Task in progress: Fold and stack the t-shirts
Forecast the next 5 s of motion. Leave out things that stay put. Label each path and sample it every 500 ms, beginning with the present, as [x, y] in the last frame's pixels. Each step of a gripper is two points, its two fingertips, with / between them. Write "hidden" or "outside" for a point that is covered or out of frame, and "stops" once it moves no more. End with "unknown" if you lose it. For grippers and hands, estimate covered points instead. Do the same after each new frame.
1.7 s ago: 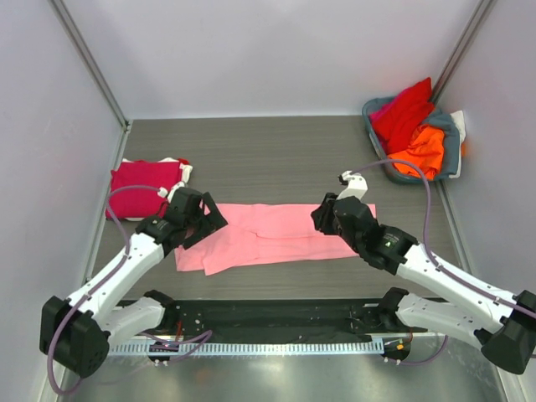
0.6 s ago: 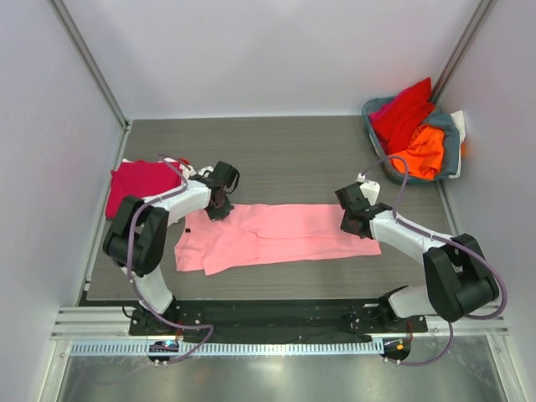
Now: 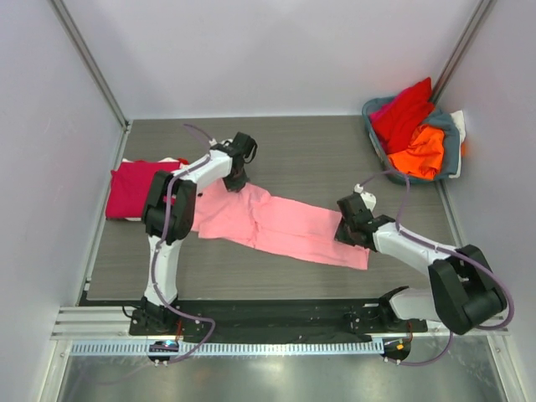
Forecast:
pink t-shirt: [275, 223] [291, 207] [297, 204] [298, 204] [294, 205] [278, 207] stops
robot's left gripper: [236, 191]/[236, 191] [272, 159]/[272, 158] [284, 152]/[284, 152] [285, 152]/[286, 152] [286, 152]/[286, 152] [288, 150]/[288, 150] [281, 146]/[294, 137] [253, 171]/[272, 164] [248, 266]/[267, 261] [262, 277]/[273, 273] [265, 281]/[266, 281]
robot's right gripper: [340, 237]/[340, 237] [300, 276]/[300, 276] [302, 247]/[302, 247] [326, 260]/[326, 260] [313, 266]/[313, 266] [269, 278]/[269, 278] [303, 258]/[310, 259] [319, 267]/[328, 268] [317, 274]/[326, 275] [319, 279]/[321, 279] [319, 280]/[319, 280]

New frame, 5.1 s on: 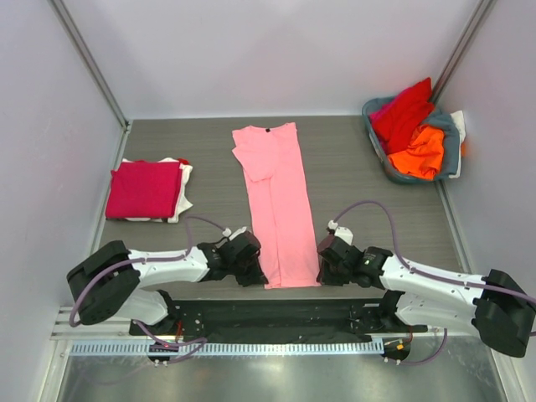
pink t-shirt: [278, 206] [278, 208] [278, 204] [275, 192] [273, 183] [273, 178] stops
robot's left gripper: [266, 281]/[266, 281] [262, 283]/[262, 283] [259, 285]/[259, 285] [249, 235]/[249, 235] [245, 204]/[245, 204] [247, 188]/[247, 188] [239, 181]/[250, 171] [236, 210]/[247, 202] [237, 231]/[249, 224] [239, 229]/[248, 223] [242, 229]/[250, 224]
robot's right gripper: [319, 280]/[319, 280] [322, 281]/[322, 281] [318, 275]/[319, 275] [313, 226]/[313, 226] [308, 191]/[309, 191] [306, 179]/[306, 179] [295, 167]/[313, 173] [308, 196]/[320, 200] [307, 219]/[318, 223] [305, 220]/[311, 222] [308, 222]/[308, 222]

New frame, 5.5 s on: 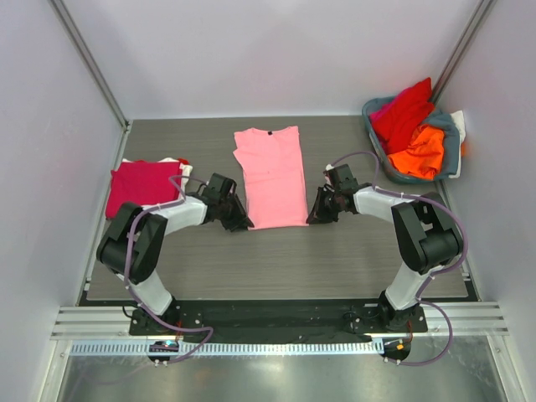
pink t-shirt: [273, 177] [274, 187] [275, 205] [276, 209] [275, 206] [275, 204] [275, 201] [275, 199] stops
robot's left gripper: [249, 227]/[253, 225] [249, 234]/[249, 234] [248, 251]/[249, 251] [246, 237]/[247, 237] [244, 205]/[244, 204] [240, 186]/[240, 186] [244, 172]/[244, 172] [231, 174]/[244, 162] [226, 196]/[248, 184] [213, 194]/[236, 185] [197, 191]/[213, 188]
robot's right gripper: [308, 222]/[308, 222] [311, 225]/[311, 225] [322, 235]/[322, 235] [324, 219]/[324, 219] [319, 193]/[319, 193] [312, 177]/[312, 177] [310, 167]/[310, 167] [302, 162]/[320, 170] [307, 191]/[324, 197] [305, 187]/[321, 193] [304, 186]/[320, 192]

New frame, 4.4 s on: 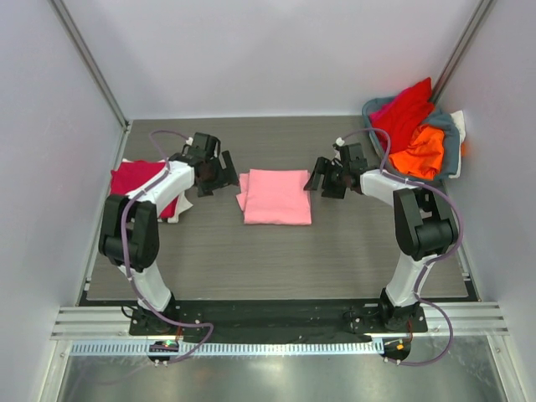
robot's left gripper: [214, 193]/[237, 184] [201, 189]/[218, 185] [187, 202]/[204, 201] [186, 209]/[189, 209] [189, 210]/[190, 209] [186, 205]/[195, 204] [184, 207]/[185, 207] [196, 205]/[196, 205] [209, 201]/[222, 198] [232, 191]/[249, 181] [244, 183]/[255, 175]
robot's right gripper: [305, 189]/[322, 195] [304, 187]/[320, 192] [304, 186]/[319, 192] [302, 185]/[317, 191] [302, 185]/[317, 191] [302, 185]/[317, 191] [302, 185]/[317, 191] [302, 185]/[317, 191] [302, 186]/[317, 192] [301, 180]/[311, 185] [301, 179]/[309, 183]

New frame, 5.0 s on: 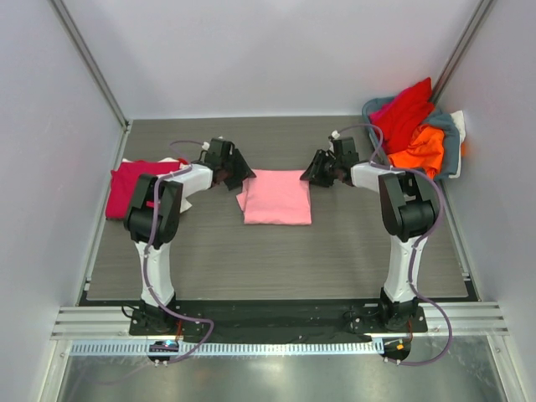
pink t-shirt: [276, 197] [276, 191] [262, 189] [215, 181] [160, 190] [141, 194] [136, 191] [138, 189] [146, 188] stops
robot's left gripper: [244, 183]/[255, 176] [253, 175]/[254, 174] [244, 170]/[244, 170] [191, 159]/[192, 159] [118, 171]/[118, 171] [99, 172]/[99, 172] [100, 171]/[100, 171] [104, 166]/[104, 166] [113, 166]/[120, 147] [116, 157]/[125, 137] [189, 177]/[205, 165]
robot's right gripper: [301, 179]/[308, 182] [303, 176]/[304, 176] [288, 177]/[288, 177] [244, 172]/[244, 172] [184, 177]/[185, 177] [168, 178]/[168, 178] [167, 177]/[167, 177] [171, 172]/[171, 172] [178, 159]/[196, 164] [201, 164]/[219, 168] [276, 171]/[297, 176]

